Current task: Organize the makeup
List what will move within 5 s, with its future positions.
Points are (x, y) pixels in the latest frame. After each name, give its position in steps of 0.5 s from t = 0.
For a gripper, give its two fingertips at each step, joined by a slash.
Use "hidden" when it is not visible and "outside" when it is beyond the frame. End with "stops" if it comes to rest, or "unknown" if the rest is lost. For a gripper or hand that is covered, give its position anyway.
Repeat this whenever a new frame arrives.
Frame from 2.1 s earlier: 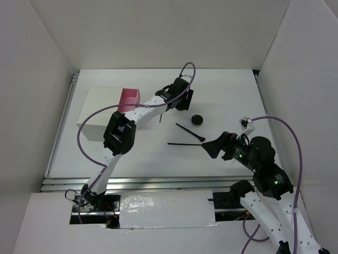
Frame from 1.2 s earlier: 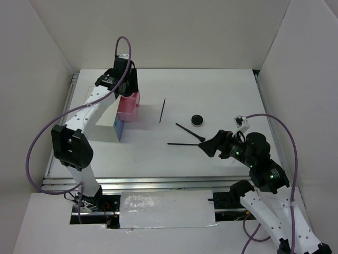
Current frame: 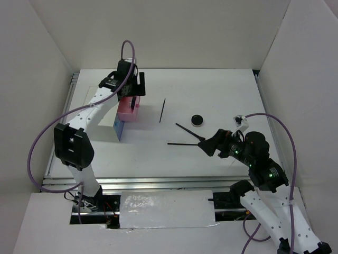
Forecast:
round black-lidded makeup jar: (197, 121) (197, 121) (197, 121) hidden hidden hidden hidden hidden (124, 99) hidden hidden
robot's left gripper: (127, 92)/(144, 92) (180, 100)/(196, 106) (194, 115)/(208, 122) (192, 117)/(206, 124) (193, 116)/(204, 122) (157, 76)/(172, 80) (125, 91)/(139, 92) (122, 92)/(137, 93) (119, 88)/(137, 89) (148, 97)/(148, 97) (139, 111)/(139, 111)
robot's right gripper: (198, 142)/(211, 142) (221, 135)/(233, 142) (230, 141)/(242, 148) (229, 143)/(241, 148) (228, 142)/(240, 147) (222, 141)/(234, 145) (218, 140)/(230, 145) (217, 140)/(229, 145) (216, 140)/(228, 145) (213, 141)/(224, 145) (214, 141)/(225, 145)

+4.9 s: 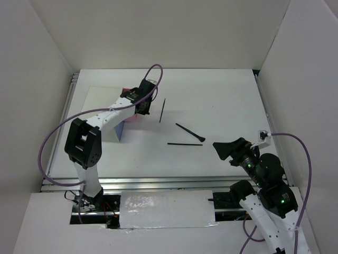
pink drawer: (128, 105) (121, 105) (117, 104) (114, 103) (114, 103) (114, 103) (114, 103) (114, 103) (113, 103) (113, 103) (109, 102)
robot's left gripper: (142, 111)/(142, 111) (131, 107)/(131, 107) (124, 105)/(124, 105) (121, 106)/(121, 106) (121, 99)/(135, 99) (96, 102)/(117, 99) (85, 119)/(106, 113) (86, 118)/(107, 112) (90, 117)/(110, 113) (93, 118)/(114, 114) (95, 118)/(115, 114)
robot's right gripper: (214, 141)/(225, 145) (214, 141)/(225, 145) (213, 141)/(224, 146) (213, 141)/(224, 146) (208, 140)/(219, 144) (165, 124)/(176, 130) (132, 116)/(138, 121) (123, 114)/(128, 118) (123, 117)/(126, 121) (122, 117)/(124, 119) (123, 118)/(123, 118)

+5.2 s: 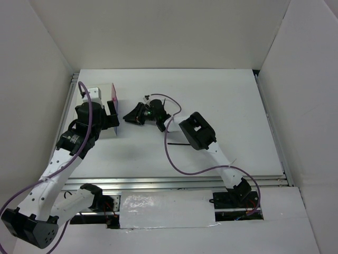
blue drawer: (108, 115) (108, 115) (108, 115) (108, 115) (108, 115) (109, 115) (109, 115) (112, 116) (117, 116) (123, 116) (128, 116)
robot's right gripper: (124, 117)/(126, 120) (118, 111)/(121, 115) (117, 114)/(120, 118) (116, 112)/(119, 116) (116, 112)/(118, 115) (116, 112)/(117, 115) (117, 114)/(118, 116) (121, 114)/(122, 116) (127, 113)/(128, 115) (136, 113)/(136, 115) (139, 108)/(142, 114)

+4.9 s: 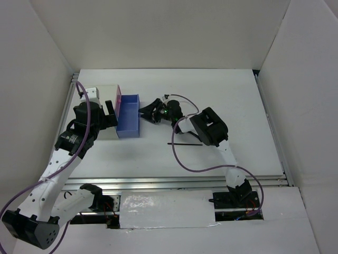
short thin black makeup brush: (162, 111) (162, 111) (162, 111) (162, 111) (162, 111) (163, 111) (165, 112) (160, 116) (155, 127) (153, 128) (147, 121)
robot's left gripper: (94, 118)/(114, 114) (105, 116)/(124, 114) (134, 102)/(151, 103) (150, 94)/(166, 96) (152, 100)/(167, 104) (159, 102)/(170, 105) (164, 106)/(168, 107) (164, 110)/(165, 110) (159, 121)/(160, 121) (156, 123)/(157, 124) (153, 115)/(155, 116)
robot's right gripper: (139, 110)/(141, 115) (147, 99)/(151, 107) (179, 99)/(186, 108) (190, 125)/(198, 130) (191, 138)/(199, 140) (187, 145)/(194, 145) (183, 151)/(189, 149) (183, 150)/(190, 147) (184, 148)/(191, 144) stops

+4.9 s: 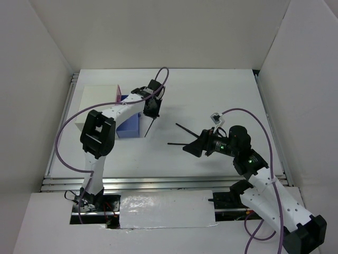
short thin black makeup brush: (151, 125) (134, 102) (129, 106) hidden hidden hidden hidden hidden hidden hidden hidden
black makeup brush with flared head: (191, 132) (191, 132) (191, 132) (191, 132) (191, 132) (191, 132) (191, 132) (191, 132) (192, 131) (190, 126) (180, 117)
robot's left gripper: (154, 117)/(155, 118) (135, 93)/(136, 93) (129, 97)/(130, 97) (122, 101)/(135, 101) (163, 107)/(175, 114) (182, 116)/(186, 130) (188, 122)/(189, 136) (190, 125)/(191, 137) (192, 125)/(193, 134) (193, 126)/(193, 129) (182, 116)/(183, 117)
robot's right gripper: (183, 147)/(191, 144) (182, 146)/(190, 143) (182, 146)/(190, 143) (182, 144)/(190, 142) (188, 138)/(199, 136) (197, 135)/(210, 132) (200, 136)/(213, 134) (201, 136)/(214, 134) (202, 136)/(215, 133) stops

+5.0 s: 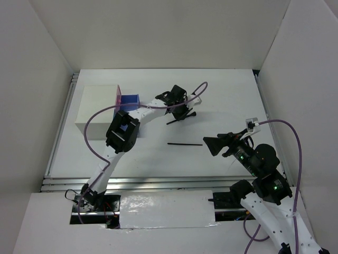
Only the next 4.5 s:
black makeup brush with flared head: (182, 119) (144, 89) (129, 108) (135, 114) stops
long black makeup pencil: (185, 144) (185, 144) (185, 144) (185, 144) (185, 144) (185, 144) (185, 144) (185, 144) (184, 141) (178, 139)
robot's left gripper: (183, 116)/(184, 118) (143, 86)/(146, 86) (127, 105)/(130, 105) (121, 107)/(134, 105) (160, 113)/(174, 121) (178, 127)/(184, 139) (178, 138)/(181, 150) (176, 139)/(178, 148) (176, 141)/(177, 143) (170, 141)/(170, 141)
robot's right gripper: (204, 136)/(217, 133) (202, 136)/(215, 133) (198, 137)/(210, 134) (195, 136)/(207, 133) (200, 134)/(212, 131) (204, 137)/(217, 133) (201, 140)/(214, 136) stops

